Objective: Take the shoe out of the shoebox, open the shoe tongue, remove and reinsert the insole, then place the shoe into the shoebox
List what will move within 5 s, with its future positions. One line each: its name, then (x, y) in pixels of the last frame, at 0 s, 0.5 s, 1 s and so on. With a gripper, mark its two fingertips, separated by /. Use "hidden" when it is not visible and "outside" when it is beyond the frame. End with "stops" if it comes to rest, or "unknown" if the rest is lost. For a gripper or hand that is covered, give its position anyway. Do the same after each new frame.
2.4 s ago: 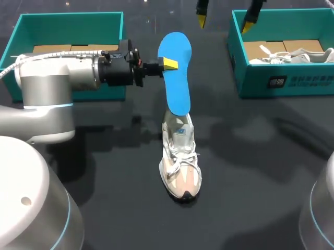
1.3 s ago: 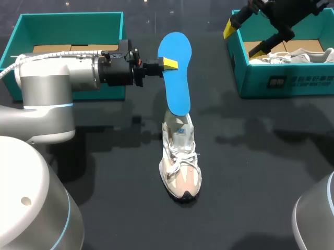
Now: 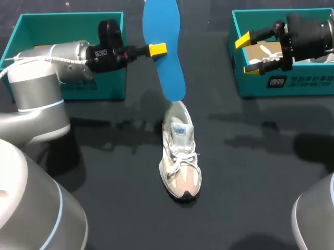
black and blue insole: (165, 46) (167, 41) (168, 43) (168, 49) (168, 57) (172, 59) (180, 59) (190, 59) (198, 59) (200, 60) (202, 61)
robot's left gripper: (167, 48)/(166, 48) (170, 49)/(170, 50) (172, 53)/(172, 54) (169, 52)/(169, 54) (167, 54)/(167, 56) (170, 58)/(170, 59) (182, 54)/(182, 56) (193, 55)/(193, 56) (195, 56)/(194, 57) (198, 57)/(197, 58) (200, 57)/(200, 58)
robot's right gripper: (235, 47)/(243, 69) (237, 51)/(241, 73) (237, 51)/(242, 73) (237, 51)/(241, 73) (237, 51)/(242, 73) (237, 51)/(241, 73) (235, 52)/(240, 74) (224, 53)/(230, 74) (218, 53)/(222, 74) (212, 57)/(215, 74) (206, 63)/(207, 72)

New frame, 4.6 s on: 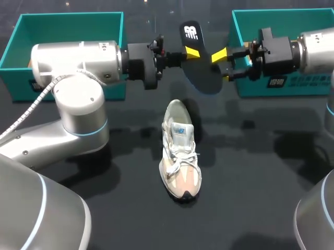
black and blue insole: (201, 60) (202, 61) (203, 62) (205, 63) (208, 63) (210, 63) (213, 63) (215, 62) (217, 62) (209, 63) (201, 65)
robot's left gripper: (199, 56)/(198, 58) (201, 57)/(200, 58) (201, 58)/(201, 59) (201, 59)/(201, 60) (201, 59)/(201, 60) (191, 52)/(188, 66) (176, 49)/(164, 75) (176, 61)/(162, 89) (165, 70)/(153, 99) (160, 83)/(153, 107) (157, 91)/(151, 114)
robot's right gripper: (211, 59)/(213, 73) (205, 64)/(206, 72) (203, 67)/(203, 71) (200, 66)/(200, 73) (197, 69)/(197, 70) (202, 70)/(202, 71) (208, 70)/(208, 71) (214, 68)/(214, 69) (211, 69)/(211, 70) (202, 74)/(202, 74) (196, 75)/(196, 76)

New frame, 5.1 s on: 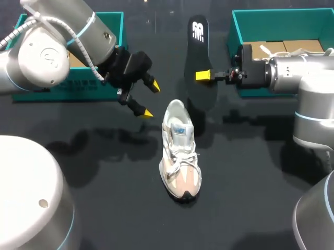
black and blue insole: (200, 65) (192, 68) (186, 69) (181, 71) (179, 74) (177, 77) (179, 81) (178, 84) (177, 91) (177, 98) (178, 102)
robot's left gripper: (157, 94)/(151, 116) (158, 102)/(153, 124) (157, 104)/(153, 126) (157, 108)/(154, 131) (158, 111)/(156, 134) (160, 113)/(158, 137) stops
robot's right gripper: (195, 76)/(195, 77) (186, 80)/(186, 80) (182, 82)/(182, 82) (178, 85)/(178, 84) (172, 87)/(172, 87) (172, 93)/(171, 92) (175, 97)/(174, 96) (173, 99)/(173, 98) (173, 105)/(172, 105) (172, 113)/(172, 113) (174, 119)/(174, 119)

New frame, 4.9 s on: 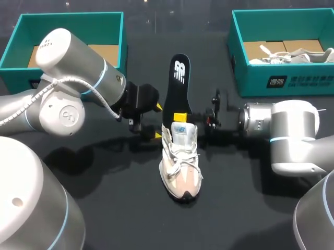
black and blue insole: (178, 101) (178, 104) (178, 106) (177, 105) (177, 106) (176, 106) (177, 111) (179, 118) (179, 120) (180, 125) (180, 133)
robot's right gripper: (174, 117)/(174, 117) (175, 125)/(175, 124) (174, 124)/(174, 123) (172, 122)/(172, 119) (171, 121)/(171, 118) (169, 113)/(170, 109) (171, 112)/(171, 111) (173, 124)/(173, 124) (170, 116)/(171, 113) (172, 114)/(172, 114) (171, 123)/(171, 123)

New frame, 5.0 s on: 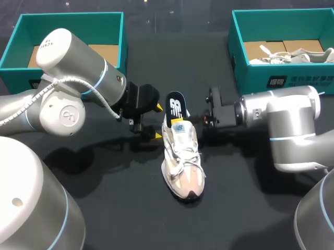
black and blue insole: (180, 133) (180, 134) (181, 142) (182, 144) (182, 149) stops
robot's left gripper: (160, 113)/(159, 137) (160, 113)/(159, 137) (160, 113)/(159, 137) (160, 113)/(159, 137) (160, 113)/(159, 137) (160, 112)/(159, 136) (155, 112)/(152, 136) (142, 103)/(135, 126) (125, 90)/(117, 112) (117, 82)/(106, 103) (108, 79)/(93, 100)
robot's right gripper: (171, 123)/(171, 123) (171, 111)/(171, 109) (171, 123)/(171, 123) (171, 114)/(172, 111) (172, 121)/(172, 120) (171, 118)/(173, 115) (179, 111)/(182, 108) (195, 100)/(198, 98) (209, 88)/(214, 87) (202, 90)/(203, 90) (187, 99)/(187, 99)

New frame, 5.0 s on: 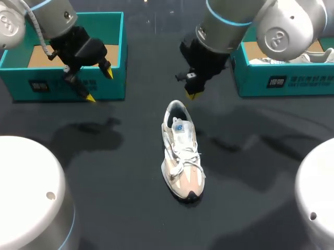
robot's left gripper: (108, 79)/(93, 100) (99, 74)/(80, 94) stops
robot's right gripper: (187, 99)/(187, 99) (179, 106)/(179, 106) (172, 113)/(172, 113) (176, 120)/(176, 120) (179, 125)/(180, 125) (181, 126)/(182, 126) (185, 130)/(185, 130) (182, 131)/(182, 131) (182, 138)/(183, 138) (183, 132)/(183, 132) (181, 130)/(181, 130)

